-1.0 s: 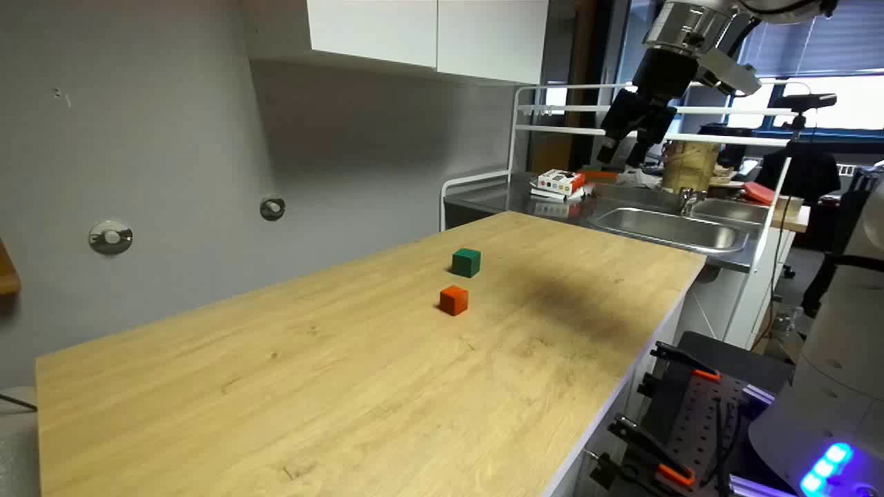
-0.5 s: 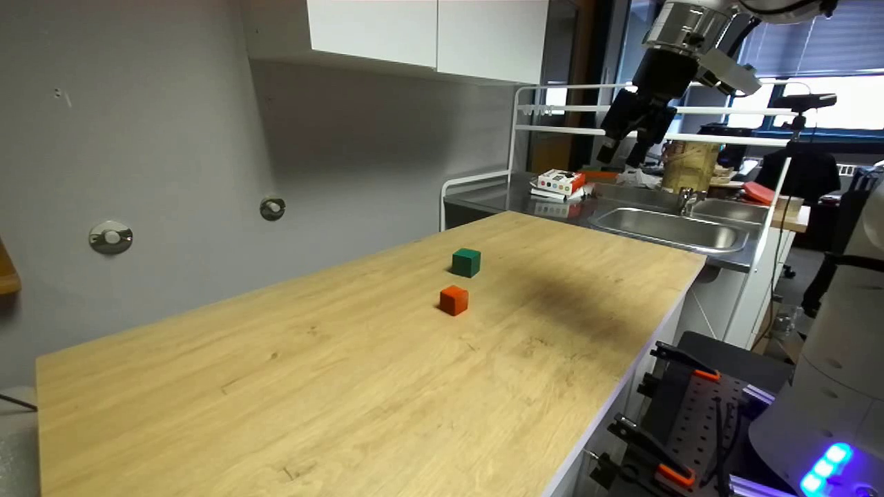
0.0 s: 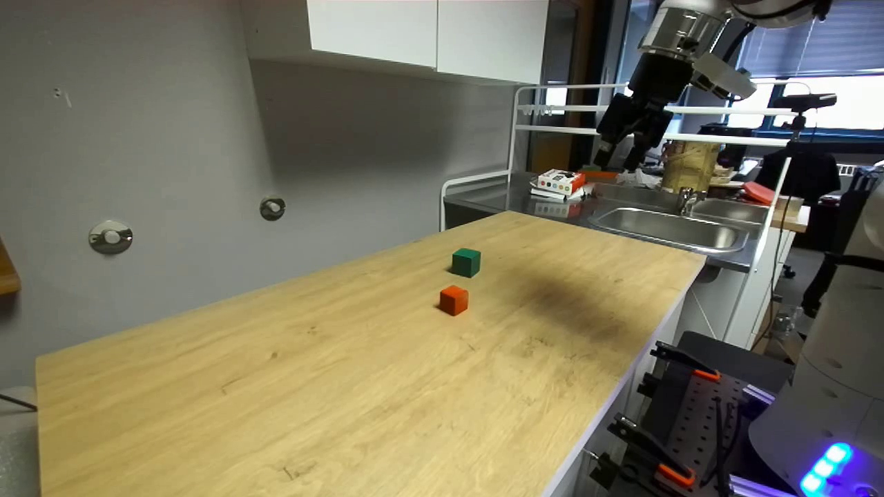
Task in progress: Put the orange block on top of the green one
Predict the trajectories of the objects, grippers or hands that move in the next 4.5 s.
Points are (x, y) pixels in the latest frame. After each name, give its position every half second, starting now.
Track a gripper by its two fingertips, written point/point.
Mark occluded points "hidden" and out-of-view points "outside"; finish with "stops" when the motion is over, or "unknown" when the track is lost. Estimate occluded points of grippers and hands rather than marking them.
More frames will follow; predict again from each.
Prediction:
orange block: (453, 300) (453, 300) (453, 300) (453, 300) (453, 288) (453, 260) (453, 232) (469, 219) (470, 226) (465, 237)
gripper: (628, 168)/(601, 165) (580, 200)/(553, 203) (517, 237)/(490, 247) (476, 266)/(447, 278) (462, 294)/(440, 305) (453, 287)/(440, 293) (453, 237)/(440, 241) (477, 218)/(464, 221) (478, 229)/(465, 232) (471, 237)/(458, 240)

